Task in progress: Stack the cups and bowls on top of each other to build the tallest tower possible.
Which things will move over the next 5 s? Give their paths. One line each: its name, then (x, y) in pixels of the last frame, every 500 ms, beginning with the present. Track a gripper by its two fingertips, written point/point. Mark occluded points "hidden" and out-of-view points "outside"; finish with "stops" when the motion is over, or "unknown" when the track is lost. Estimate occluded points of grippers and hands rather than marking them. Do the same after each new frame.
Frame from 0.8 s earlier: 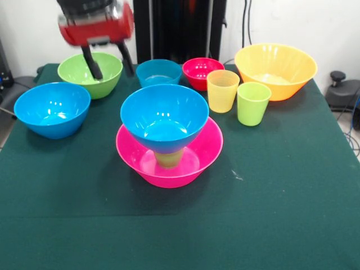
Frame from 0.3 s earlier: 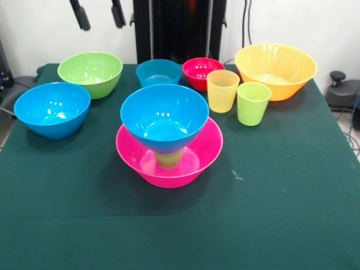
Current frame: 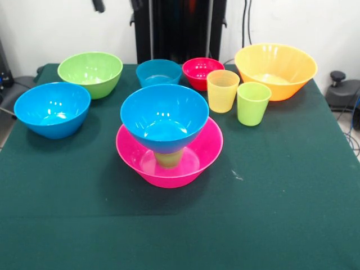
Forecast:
gripper: (136, 9)/(110, 11) (170, 16)/(143, 19) (165, 26)/(138, 29) (184, 22)/(159, 24) (220, 18)/(196, 19) (234, 41)/(210, 40) (226, 56)/(204, 54) (231, 58)/(209, 56) (255, 54)/(234, 52) (244, 65)/(223, 62) (226, 78)/(206, 74)

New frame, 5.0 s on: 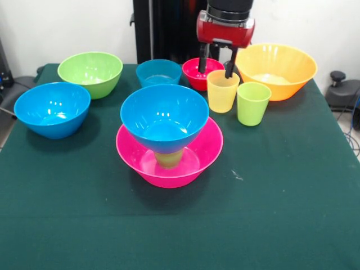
green cup: (253, 103) (253, 103) (253, 103) (253, 103) (253, 103) (253, 103) (253, 103) (253, 103) (253, 103) (251, 97) (249, 91)
gripper: (225, 78)/(206, 74) (236, 69)/(216, 65) (257, 64)/(236, 60) (263, 78)/(243, 75) (261, 89)/(242, 85) (276, 90)/(258, 86) (292, 91)/(273, 87) (282, 103)/(264, 99) (274, 106)/(256, 102) (272, 98)/(255, 94) (268, 100)/(252, 96)

